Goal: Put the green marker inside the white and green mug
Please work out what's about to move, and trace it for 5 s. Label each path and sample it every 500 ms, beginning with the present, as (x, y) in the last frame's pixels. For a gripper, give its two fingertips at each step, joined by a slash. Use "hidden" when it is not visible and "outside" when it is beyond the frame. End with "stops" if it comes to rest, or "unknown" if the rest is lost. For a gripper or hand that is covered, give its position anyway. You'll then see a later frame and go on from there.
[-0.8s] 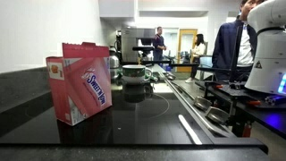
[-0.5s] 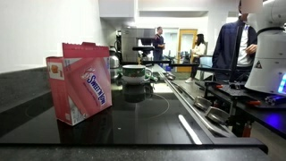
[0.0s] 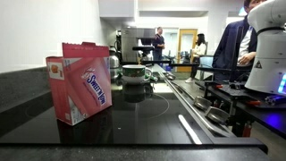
green marker: (151, 77) (151, 77) (151, 77) (151, 77) (151, 77) (151, 77) (151, 77) (151, 77) (150, 76) (149, 75) (145, 64)
gripper: outside (160, 22)/(149, 13) (160, 43)/(146, 41) (161, 56)/(147, 55) (160, 66)/(146, 66) (157, 71)/(143, 71) (156, 76)/(143, 77) (151, 79)/(141, 80) (148, 79)/(144, 80) (146, 77)/(143, 78) (145, 66)/(141, 66)

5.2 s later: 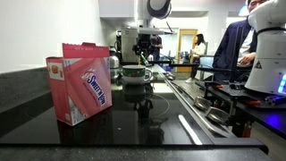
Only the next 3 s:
green marker: (144, 59) (138, 51) (136, 51) (134, 56) (133, 64) (132, 70) (133, 70)
gripper: (145, 61)/(141, 61) (139, 53)/(135, 52) (136, 52)/(132, 52) (136, 56)/(132, 56) (134, 62)/(130, 62) (134, 64)/(130, 64) (134, 55)/(121, 56)

